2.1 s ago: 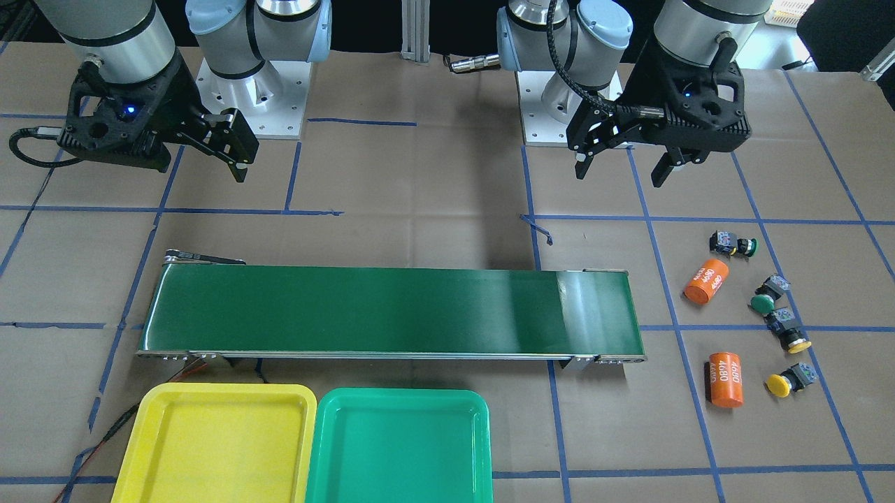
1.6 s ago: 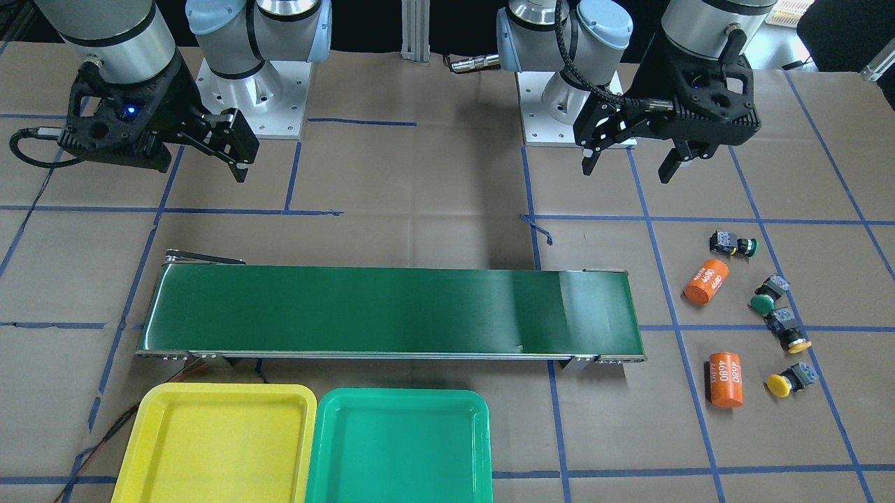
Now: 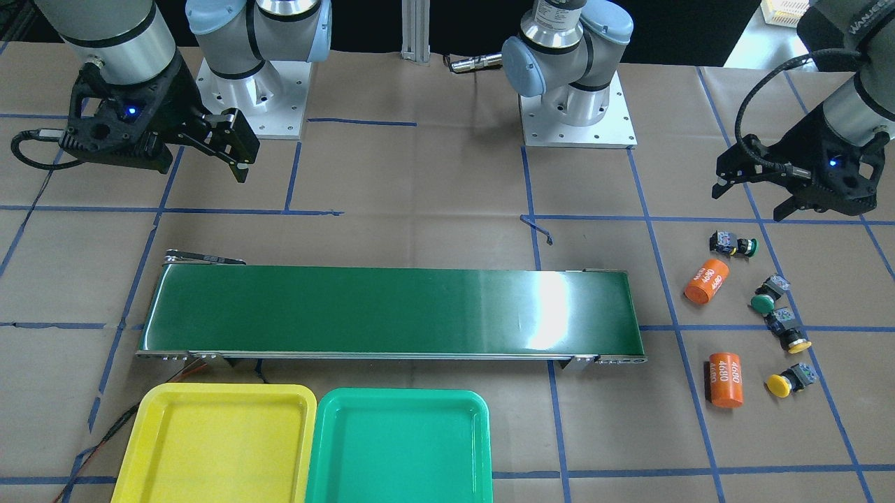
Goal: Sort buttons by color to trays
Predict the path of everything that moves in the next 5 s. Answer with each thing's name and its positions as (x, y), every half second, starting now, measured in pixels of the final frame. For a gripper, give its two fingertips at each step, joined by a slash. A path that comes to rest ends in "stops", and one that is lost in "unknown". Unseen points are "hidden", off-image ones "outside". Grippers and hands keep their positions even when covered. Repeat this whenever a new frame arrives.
orange cylinder: (706, 281) (706, 281) (706, 281) (706, 281) (706, 281) (694, 288) (675, 296) (630, 293) (596, 291) (579, 291) (562, 292)
robot's left gripper: (769, 217)/(713, 196) (762, 255)/(712, 227) (754, 276)/(710, 248) (735, 290)/(697, 260) (716, 295)/(685, 270) (715, 295)/(695, 279) (679, 307)/(659, 287) (623, 304)/(612, 279) (607, 306)/(600, 280) (608, 314)/(596, 272) (638, 316)/(614, 269)
robot's right gripper: (242, 177)/(171, 168) (242, 177)/(171, 168) (242, 177)/(171, 168) (242, 177)/(171, 168) (241, 177)/(171, 168) (241, 177)/(171, 168) (244, 176)/(172, 171) (249, 171)/(177, 184) (257, 160)/(203, 200) (249, 162)/(226, 217) (244, 176)/(231, 232)

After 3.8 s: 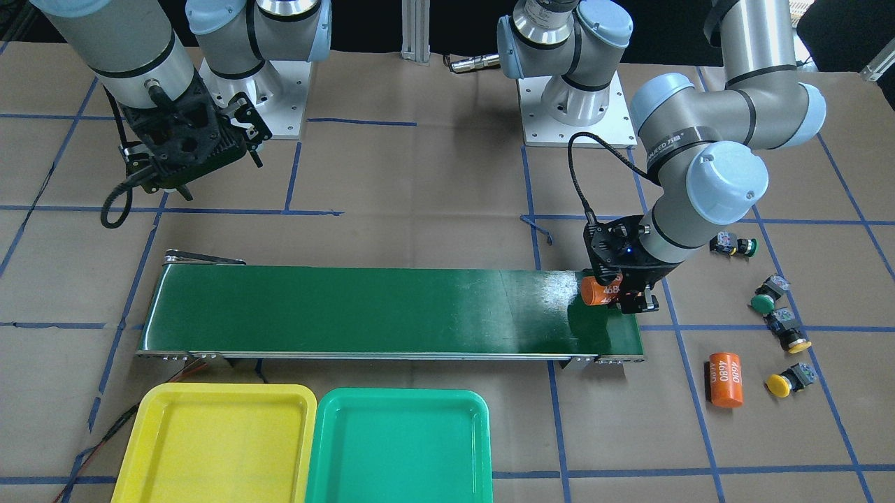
orange cylinder: (603, 291) (586, 291) (569, 292) (546, 291) (519, 291) (490, 290) (461, 290) (432, 289) (404, 289) (374, 289) (344, 289)
yellow push button: (792, 380) (792, 380) (792, 380) (792, 380) (792, 380) (792, 380) (792, 380) (792, 380) (790, 379) (773, 361) (733, 341)
robot's left gripper: (610, 304)/(603, 279) (605, 309)/(597, 279) (621, 316)/(603, 268) (683, 322)/(646, 279) (749, 346)/(702, 305) (795, 354)/(749, 311) (829, 395)/(791, 346) (817, 404)/(790, 355) (796, 394)/(777, 356) (795, 382)/(783, 361) (742, 354)/(731, 331)
robot's right gripper: (256, 165)/(191, 193) (253, 156)/(218, 208) (245, 175)/(230, 231) (241, 178)/(229, 234) (242, 184)/(230, 240) (245, 183)/(234, 238) (264, 186)/(257, 240) (290, 197)/(287, 250) (300, 198)/(292, 251) (308, 198)/(300, 251) (308, 198)/(301, 251)

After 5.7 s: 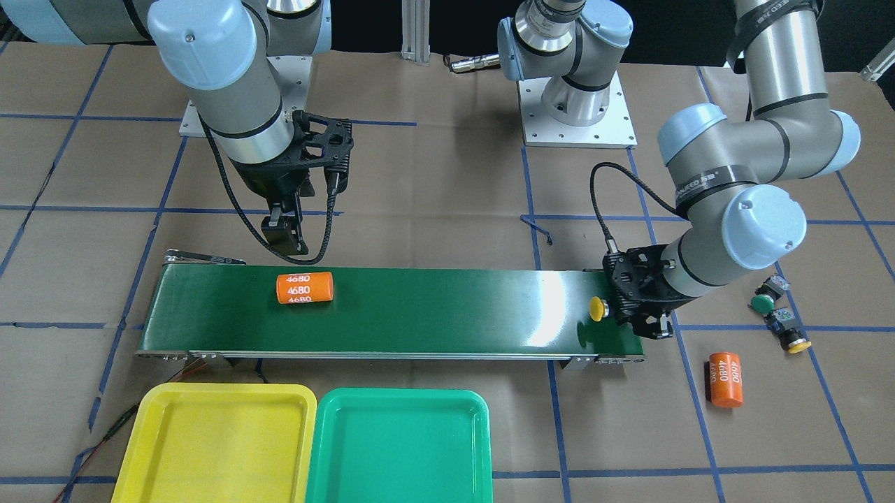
orange cylinder: (303, 288) (275, 287) (245, 286) (214, 285) (182, 288) (148, 292) (115, 296) (97, 295) (99, 286) (100, 278) (101, 275)
yellow push button: (614, 307) (580, 310) (550, 312) (521, 312) (492, 311) (464, 311) (436, 310) (408, 310) (379, 309) (350, 316) (315, 325)
small green push button: hidden (733, 245) (733, 245) (733, 245) (733, 245) (733, 245) (733, 245) (735, 246) (739, 248) (728, 258) (679, 276)
robot's left gripper: (620, 322)/(614, 299) (599, 329)/(589, 291) (658, 335)/(638, 286) (710, 309)/(698, 262) (725, 269)/(720, 226) (730, 258)/(726, 217) (729, 261)/(727, 223) (724, 258)/(723, 238) (730, 259)/(728, 241) (724, 268)/(720, 249) (676, 288)/(672, 266)
robot's right gripper: (309, 198)/(302, 251) (309, 198)/(302, 251) (309, 198)/(302, 251) (309, 199)/(302, 252) (314, 217)/(306, 270) (341, 239)/(334, 290) (394, 256)/(389, 304) (408, 269)/(405, 316) (384, 282)/(379, 328) (355, 303)/(351, 333) (324, 316)/(321, 338)

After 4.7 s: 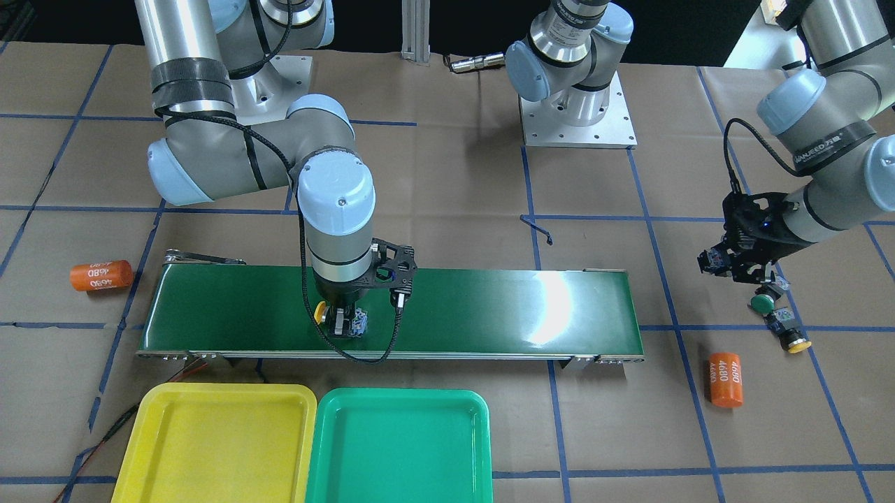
orange cylinder: (724, 379) (724, 379) (724, 379) (724, 379) (724, 379) (724, 379) (724, 379) (723, 379) (723, 376) (723, 370) (700, 357)
yellow push button: (341, 319) (303, 328) (260, 375) (217, 422) (216, 432) (219, 436) stops
small green push button: (723, 263) (658, 282) (618, 295) (579, 309) (549, 310) (519, 310) (490, 310) (463, 309) (436, 308) (408, 307) (378, 308)
robot's left gripper: (715, 274)/(712, 253) (651, 295)/(646, 272) (598, 319)/(595, 296) (601, 330)/(594, 288) (653, 336)/(638, 293) (720, 353)/(691, 311) (752, 387)/(718, 348) (744, 391)/(708, 357) (733, 388)/(699, 356) (728, 380)/(706, 360) (721, 357)/(700, 334)
robot's right gripper: (348, 307)/(344, 334) (310, 319)/(306, 341) (251, 345)/(248, 369) (214, 413)/(212, 438) (220, 407)/(215, 456) (265, 337)/(256, 395) (344, 268)/(332, 323) (365, 252)/(352, 305) (401, 255)/(391, 304) (410, 265)/(405, 314) (380, 280)/(374, 329)

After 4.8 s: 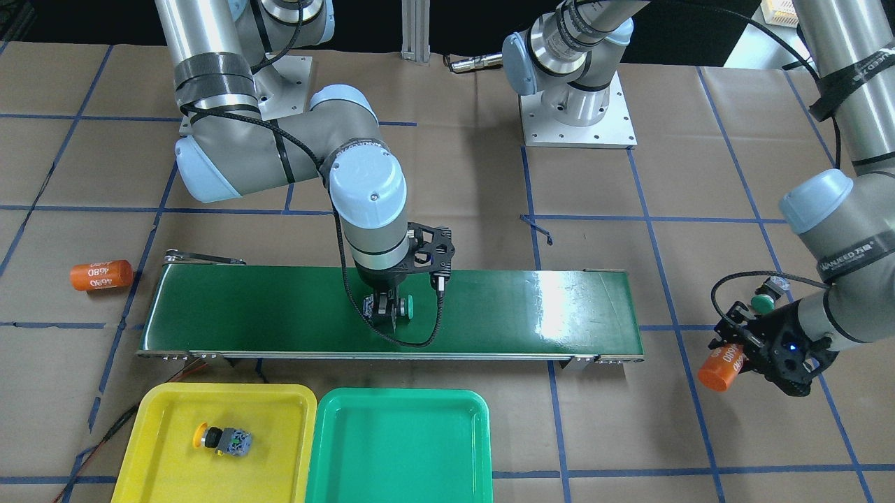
orange cylinder: (723, 366) (656, 339) (589, 312) (564, 294) (538, 292) (511, 292) (483, 293) (455, 298) (426, 304) (397, 304) (367, 300)
small green push button: (389, 306) (356, 311) (324, 317) (294, 332) (327, 388) (372, 419) (380, 423) stops
robot's left gripper: (731, 367)/(709, 346) (675, 339)/(658, 312) (602, 325)/(595, 297) (580, 303)/(575, 274) (633, 319)/(615, 271) (722, 328)/(690, 283) (775, 329)/(740, 287) (804, 324)/(765, 288) (795, 317)/(762, 286) (776, 308)/(748, 281) (759, 299)/(741, 281)
robot's right gripper: (393, 274)/(389, 323) (354, 288)/(345, 337) (318, 307)/(313, 330) (282, 321)/(276, 345) (323, 376)/(316, 401) (374, 401)/(365, 440) (361, 377)/(348, 442) (324, 270)/(308, 331) (321, 226)/(308, 280) (325, 233)/(312, 284) (327, 237)/(316, 288)

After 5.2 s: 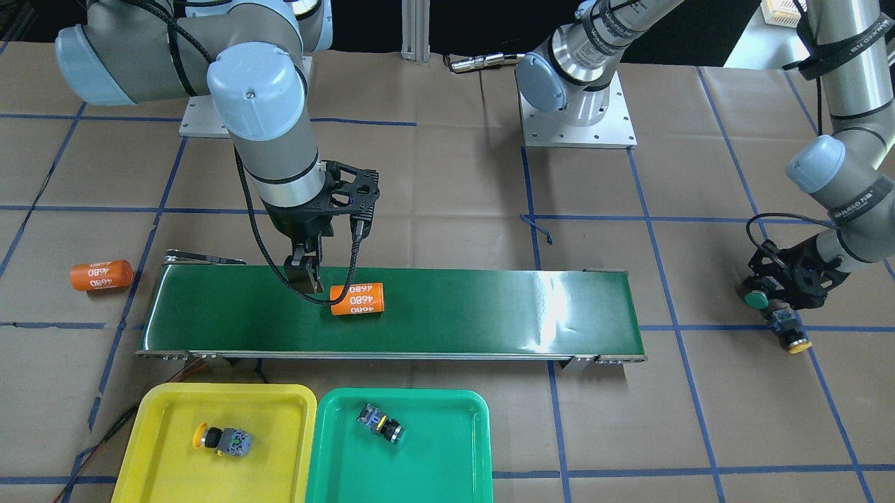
orange cylinder: (357, 299) (326, 298) (295, 298) (264, 297) (234, 296) (203, 295) (172, 294) (142, 294) (123, 303) (104, 311) (85, 320)
green mushroom push button: (765, 291) (736, 298) (681, 303) (626, 301) (575, 299) (544, 299) (517, 298) (490, 298) (462, 297) (434, 296) (406, 295)
robot's left gripper: (760, 298)/(745, 283) (761, 304)/(744, 288) (682, 316)/(670, 295) (602, 314)/(597, 291) (610, 321)/(599, 277) (691, 324)/(665, 278) (750, 320)/(714, 282) (794, 340)/(748, 314) (808, 333)/(762, 315) (804, 330)/(761, 315) (796, 337)/(761, 324)
robot's right gripper: (327, 237)/(317, 288) (327, 237)/(316, 288) (327, 236)/(315, 287) (328, 236)/(316, 287) (328, 236)/(317, 287) (329, 236)/(317, 287) (329, 235)/(318, 286) (343, 237)/(332, 287) (381, 250)/(372, 299) (409, 256)/(402, 303) (407, 267)/(406, 313)

